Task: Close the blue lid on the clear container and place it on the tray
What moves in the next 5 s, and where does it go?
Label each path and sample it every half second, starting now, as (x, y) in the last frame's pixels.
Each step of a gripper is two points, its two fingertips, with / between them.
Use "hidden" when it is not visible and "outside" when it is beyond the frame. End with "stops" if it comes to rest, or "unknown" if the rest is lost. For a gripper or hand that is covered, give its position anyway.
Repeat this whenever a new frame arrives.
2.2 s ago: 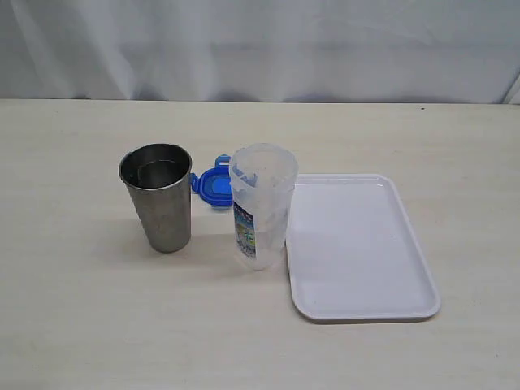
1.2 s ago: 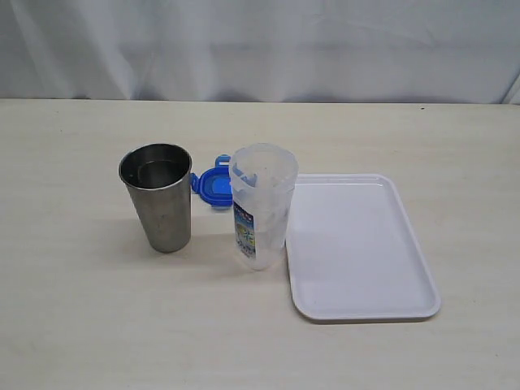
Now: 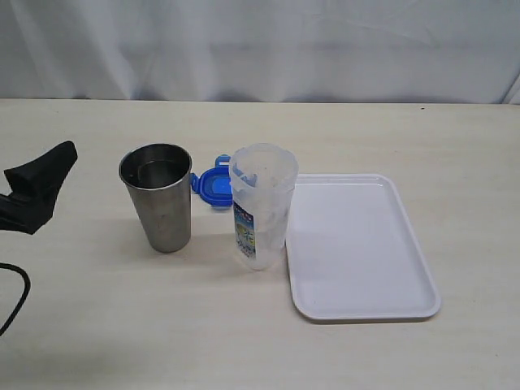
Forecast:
steel cup: (159, 195) (159, 195) (159, 195) (159, 195) (160, 194) (161, 192) (160, 191) (157, 188) (154, 181) (151, 167) (180, 137)
robot's left gripper: outside/(72, 146) (18, 140)/(96, 175) (79, 182)/(138, 215) (124, 180)/(171, 217) (146, 168)/(191, 203) (152, 168)/(195, 200) (152, 168)/(195, 200) (160, 172)/(192, 198) (159, 172)/(191, 197) (155, 150)/(189, 176) (177, 103)/(210, 128)

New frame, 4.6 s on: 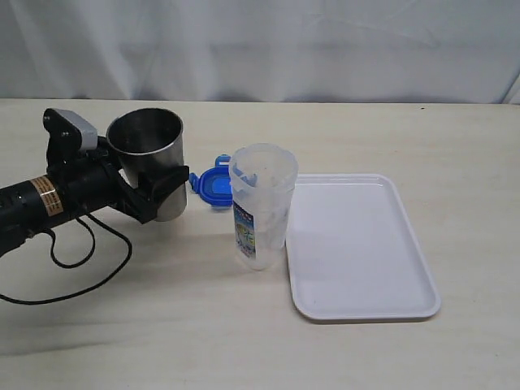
steel cup: (150, 161) (188, 131) (207, 116) (216, 119) (219, 122) (218, 121) (217, 115) (217, 110) (222, 111) stops
robot's left gripper: (154, 144)/(188, 169) (189, 101)/(222, 127) (213, 97)/(245, 128) (219, 98)/(248, 137) (222, 106)/(249, 149) (217, 101)/(244, 146) (217, 90)/(245, 136) (219, 83)/(244, 135) (221, 81)/(243, 136) (225, 77)/(246, 133) (225, 80)/(242, 137)

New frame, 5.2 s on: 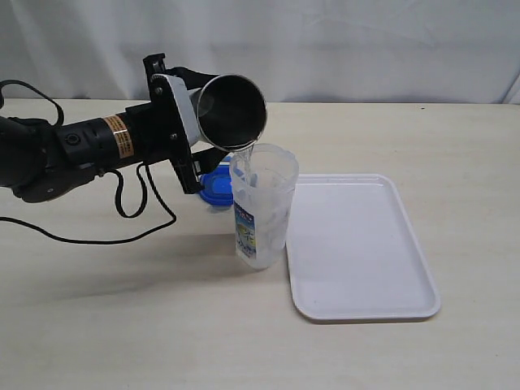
steel cup: (225, 112) (223, 110) (198, 89) (156, 83) (104, 94) (90, 99) (95, 102) stops
robot's left gripper: (225, 80)/(241, 137) (222, 84)/(247, 136) (209, 79)/(243, 120) (165, 59)/(208, 74) (78, 86)/(119, 89) (87, 90)/(125, 94) (88, 93)/(126, 96) (82, 99)/(131, 105) (80, 120)/(129, 125) (77, 135)/(127, 139) (67, 140)/(100, 139)

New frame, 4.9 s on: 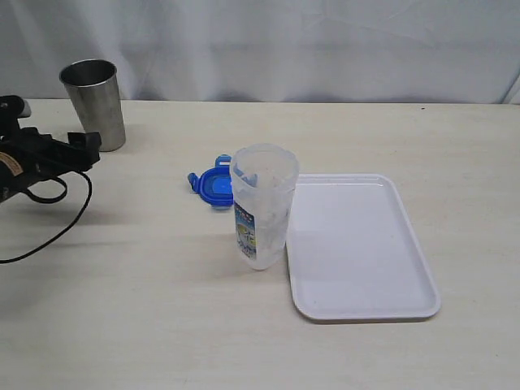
blue lid: (221, 184) (221, 184) (221, 184) (221, 184) (220, 187) (216, 195) (205, 144) (225, 99) (253, 102) (258, 107) (252, 100)
robot's left gripper: (57, 138)/(101, 136) (145, 156)/(159, 157) (175, 162)/(191, 166) (188, 172)/(203, 173) (189, 179)/(200, 180) (197, 182)/(198, 182) (190, 120)/(192, 121) (199, 44)/(201, 45) (260, 76)/(261, 78) (259, 56)/(260, 59) (252, 70)/(253, 73)

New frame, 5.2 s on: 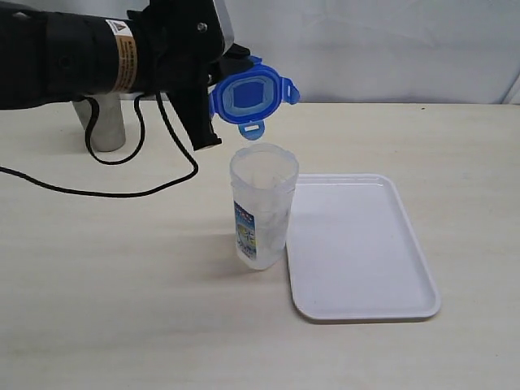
blue lid: (249, 96) (254, 111) (259, 127) (263, 126) (260, 117) (262, 118) (265, 121) (269, 125) (268, 126) (266, 127) (265, 122)
robot's left gripper: (249, 61)/(250, 63) (267, 87)/(268, 89) (269, 100)/(269, 103) (272, 107)/(272, 109) (267, 87)/(267, 90) (274, 89)/(274, 92) (276, 96)/(277, 99) (280, 102)/(280, 104) (278, 105)/(278, 107) (276, 104)/(277, 106) (278, 90)/(278, 92)

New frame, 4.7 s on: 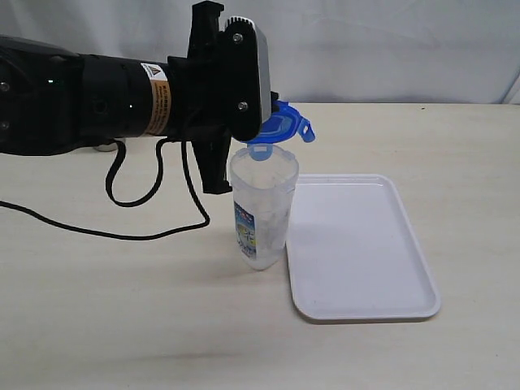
blue lid: (266, 128) (265, 119) (266, 117) (271, 131) (268, 91) (269, 106) (265, 91) (265, 106) (272, 114) (269, 123) (273, 130)
robot's left gripper: (276, 103)/(276, 105) (278, 89)/(278, 92) (273, 91)/(274, 94) (279, 107)/(279, 110) (273, 57)/(274, 60) (278, 79)/(278, 81) (255, 51)/(255, 54) (280, 89)/(280, 92) (269, 85)/(269, 88) (276, 97)/(277, 99) (279, 102)/(279, 105)

